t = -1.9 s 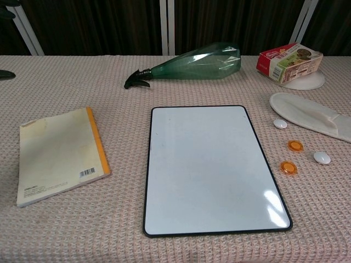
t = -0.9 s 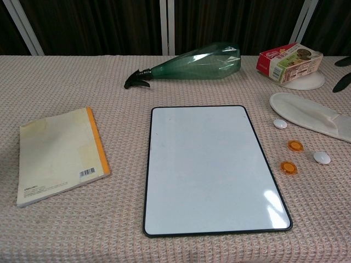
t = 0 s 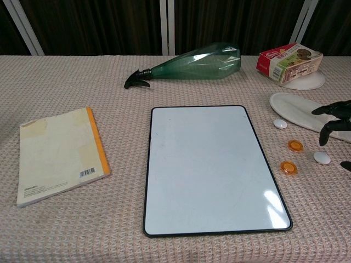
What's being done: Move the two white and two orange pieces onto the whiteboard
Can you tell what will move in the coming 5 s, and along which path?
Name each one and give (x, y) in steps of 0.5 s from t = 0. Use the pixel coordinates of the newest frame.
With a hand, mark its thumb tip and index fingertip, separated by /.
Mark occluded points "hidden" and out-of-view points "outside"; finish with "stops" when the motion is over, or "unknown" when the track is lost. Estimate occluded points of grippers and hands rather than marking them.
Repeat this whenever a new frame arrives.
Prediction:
white round magnet: (322, 158) (322, 158) (322, 157) (312, 145) (267, 129) (212, 134) (197, 140) stops
right robot hand: (342, 164)/(322, 144) (333, 166)/(316, 148) (328, 166)/(315, 150) (316, 154)/(305, 139) (271, 138)/(259, 123) (217, 141)/(205, 130) (202, 146)/(188, 133) (222, 133)/(203, 117) (265, 119)/(248, 102) (287, 129)/(271, 112) (283, 132)/(269, 117)

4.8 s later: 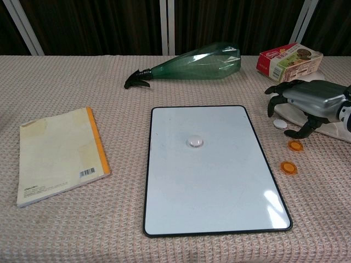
white round magnet: (280, 124) (281, 124) (280, 123) (268, 118) (236, 130) (226, 136) (219, 139) (215, 139) (212, 139) (210, 140) (208, 139)
right robot hand: (286, 133)/(270, 116) (282, 132)/(271, 119) (282, 130)/(274, 119) (270, 126)/(262, 115) (240, 138)/(229, 127) (229, 144)/(219, 133) (222, 147)/(212, 136) (218, 146)/(209, 136) (215, 147)/(205, 137) (213, 147)/(203, 137) (211, 146)/(200, 136)

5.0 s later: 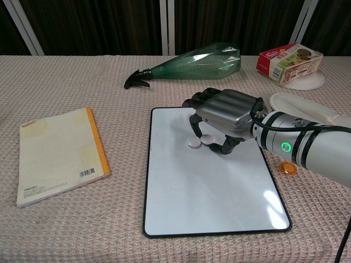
orange round magnet: hidden hidden hidden (295, 146) (295, 146) (295, 146) (295, 146) (295, 146) (294, 144) (270, 138) (213, 154)
right robot hand: (211, 146)/(200, 136) (212, 147)/(201, 137) (216, 148)/(191, 125) (260, 123)/(234, 95) (306, 138)/(283, 115) (306, 150)/(285, 127) (302, 155)/(286, 136) (299, 155)/(287, 140) (296, 152)/(286, 138) (273, 147)/(262, 133) (219, 163)/(205, 150)

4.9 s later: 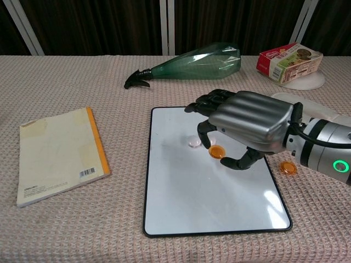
orange round magnet: (217, 152) (201, 162) (195, 167) stops
orange round magnet: (288, 168) hidden hidden (288, 168) (288, 168) (288, 168) (288, 168) (288, 167) (288, 166) (270, 151) (237, 161)
right robot hand: (222, 161)/(208, 147) (207, 171)/(191, 155) (213, 169)/(186, 148) (263, 151)/(243, 133) (296, 164)/(278, 148) (300, 174)/(283, 158) (296, 176)/(278, 160) (293, 176)/(278, 160) (292, 175)/(280, 161) (274, 161)/(261, 147) (242, 171)/(228, 157)

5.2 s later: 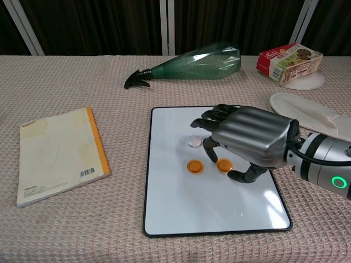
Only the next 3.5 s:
orange round magnet: (224, 165) (222, 166) (217, 166) (213, 166) (211, 166) (213, 167) stops
right robot hand: (229, 174)/(215, 161) (227, 174)/(213, 161) (221, 174)/(207, 162) (217, 174)/(203, 162) (215, 174)/(201, 162) (219, 175)/(204, 163) (222, 172)/(201, 153) (242, 133)/(205, 74)

